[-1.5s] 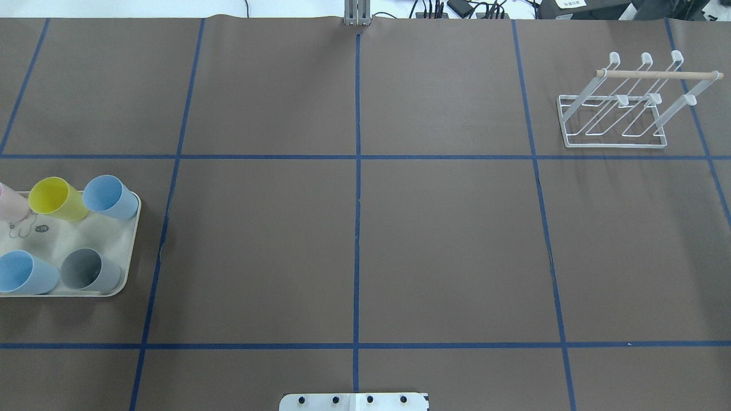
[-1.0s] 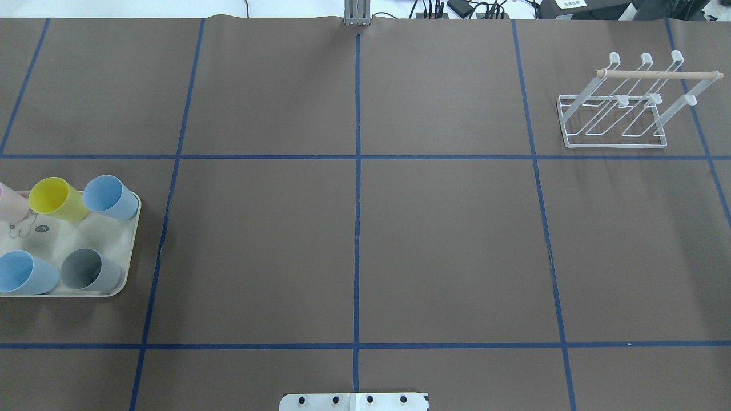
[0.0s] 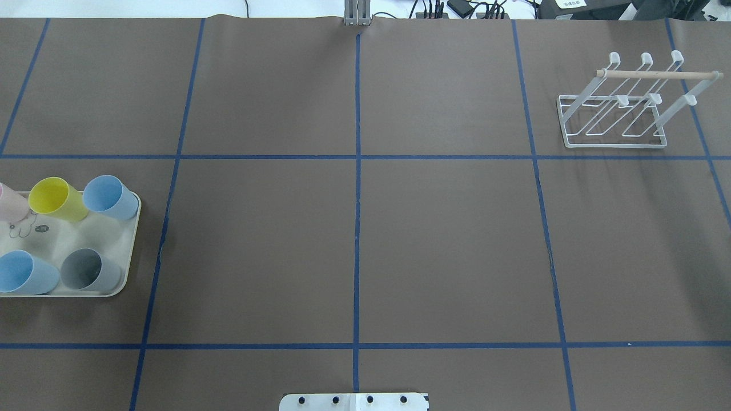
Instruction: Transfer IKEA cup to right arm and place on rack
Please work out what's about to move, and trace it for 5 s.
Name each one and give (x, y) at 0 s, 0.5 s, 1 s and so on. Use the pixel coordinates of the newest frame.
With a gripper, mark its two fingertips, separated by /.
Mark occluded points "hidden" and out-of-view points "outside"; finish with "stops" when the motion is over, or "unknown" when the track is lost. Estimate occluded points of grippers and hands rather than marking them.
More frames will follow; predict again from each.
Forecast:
pink cup: (7, 203) (7, 203) (7, 203) (7, 203) (7, 203) (7, 203) (7, 200) (7, 193) hidden hidden (85, 126)
robot's left gripper: outside outside outside outside outside outside outside outside outside outside (17, 117)/(18, 116)
robot's right gripper: outside outside (654, 148)/(684, 128) (596, 174)/(627, 155) (591, 177)/(622, 158) (591, 178)/(622, 159) (592, 178)/(622, 159) (586, 174)/(617, 154) (550, 160)/(576, 135) (491, 158)/(517, 129) (431, 190)/(455, 156)

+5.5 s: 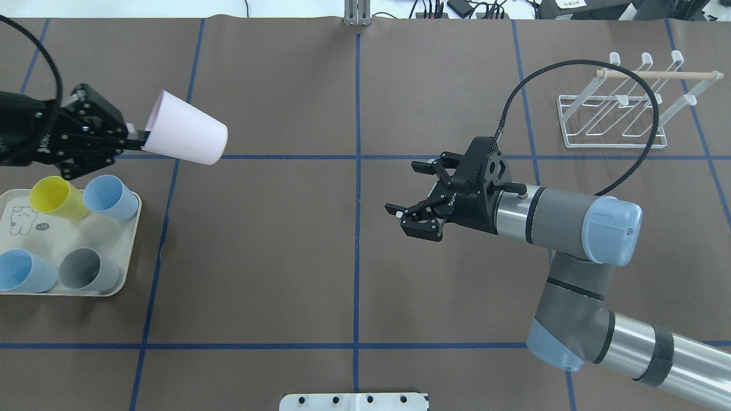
pink cup: (185, 129) (289, 152) (310, 175) (320, 199) (330, 222) (338, 235) (341, 235) (340, 236) (341, 235) (344, 234) (349, 232)
robot's left gripper: (160, 144)/(160, 143) (267, 169)/(268, 167) (289, 186)/(289, 185) (293, 206)/(294, 205) (304, 227)/(304, 226) (312, 243)/(313, 242) (316, 243)/(317, 242) (315, 242)/(316, 241) (316, 242)/(317, 241) (316, 242)/(317, 241) (274, 228)/(299, 210)
robot's right gripper: (388, 207)/(411, 169) (358, 234)/(378, 188) (350, 260)/(365, 209) (350, 267)/(363, 216) (348, 268)/(360, 215) (346, 268)/(359, 215) (346, 268)/(358, 215) (345, 267)/(357, 216) (344, 266)/(356, 217) (342, 265)/(352, 225) (350, 261)/(359, 222)

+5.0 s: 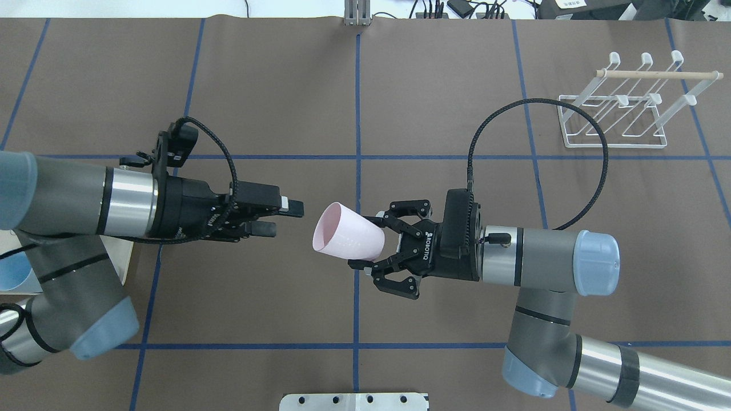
pink cup: (348, 233) (393, 172) (471, 99) (535, 69) (599, 40) (662, 10) (659, 25) (655, 39) (649, 50) (643, 56) (637, 64)
robot's left gripper: (276, 228)/(300, 211) (172, 203)/(198, 193) (45, 176)/(77, 180) outside outside stops
robot's right gripper: (349, 261)/(359, 223) (392, 200)/(402, 167) (472, 122)/(482, 90) (581, 49)/(586, 10) outside (703, 8)/outside (691, 28)/(667, 4) (687, 41)/(663, 19) (681, 50)/(657, 29) (674, 57)/(649, 37) (677, 59)/(643, 32)

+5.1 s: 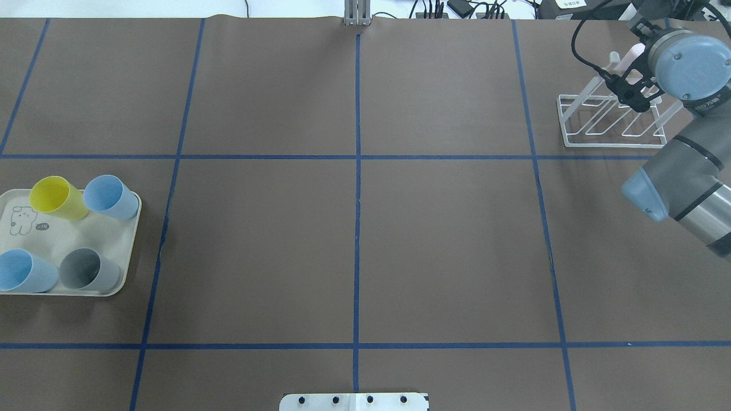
yellow cup: (58, 199) (58, 199) (58, 199) (58, 199) (58, 199) (58, 199) (58, 199) (58, 199) (44, 185) (26, 167) (106, 171)
robot's left gripper: outside outside outside outside outside/(31, 180) (14, 185)/(45, 190) (33, 191)/(44, 194) (34, 192)/(41, 194) (34, 188)/(35, 188) outside (20, 141)/(21, 141)
robot's right gripper: (674, 56)/(640, 28) (632, 54)/(617, 11) (559, 96)/(576, 46) (497, 142)/(523, 99) (476, 161)/(503, 120) (474, 165)/(501, 123) (473, 166)/(500, 125) (473, 166)/(499, 125) (466, 170)/(492, 128) (430, 198)/(452, 153) (396, 234)/(412, 187)

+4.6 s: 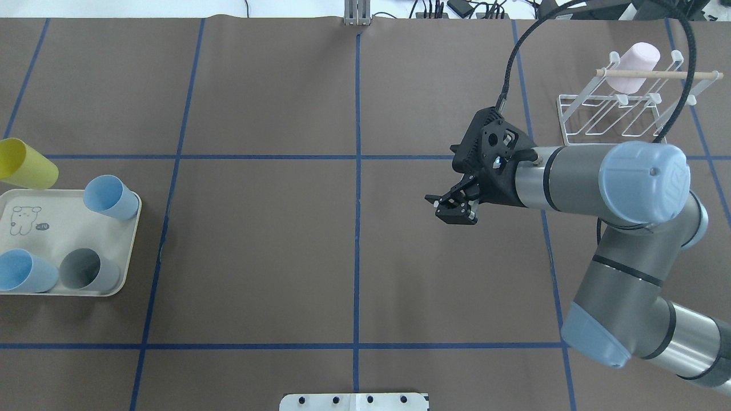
yellow cup: (23, 164) (121, 173) (220, 181) (294, 199) (327, 221) (334, 234) (338, 240) (340, 245) (342, 247) (353, 234) (406, 175)
robot's left gripper: outside (32, 139)/(33, 139) (174, 164)/(175, 164) (271, 205)/(272, 205) (299, 222)/(299, 221) (306, 235)/(306, 235) (311, 246)/(312, 246) (313, 248)/(313, 248) (304, 253)/(320, 244) (261, 237)/(296, 220) (180, 208)/(225, 203)
robot's right gripper: (424, 203)/(445, 158) (393, 239)/(408, 192) (366, 260)/(380, 210) (349, 274)/(364, 222) (344, 280)/(359, 228) (343, 281)/(358, 228) (342, 280)/(357, 227) (337, 278)/(351, 228) (337, 275)/(348, 236) (353, 250)/(365, 215) (401, 181)/(414, 148)

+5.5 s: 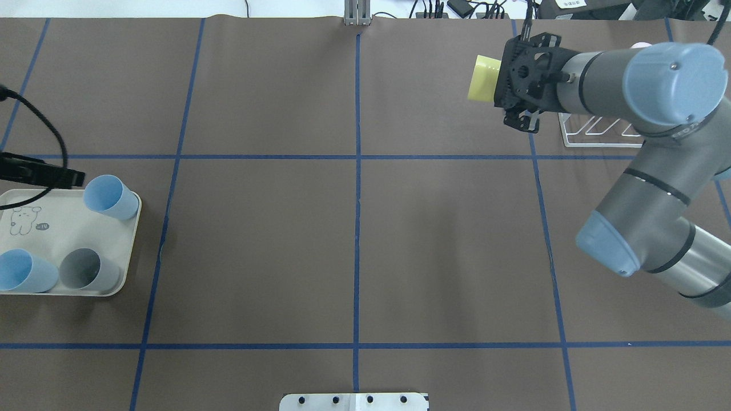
yellow cup: (495, 80) (571, 39) (619, 24) (635, 27) (630, 36) (625, 45) (614, 54) (604, 63) (598, 67) stops
robot's left gripper: (32, 167)/(82, 180) outside outside outside outside outside outside outside outside outside outside
robot's right gripper: (496, 106)/(504, 69) (593, 53)/(586, 15) (662, 20)/outside (668, 28)/(647, 3) (660, 37)/(640, 13) (652, 46)/(632, 23) (647, 54)/(627, 30) (644, 57)/(621, 32) (644, 58)/(615, 27) (616, 52)/(596, 12) (566, 80)/(573, 29)

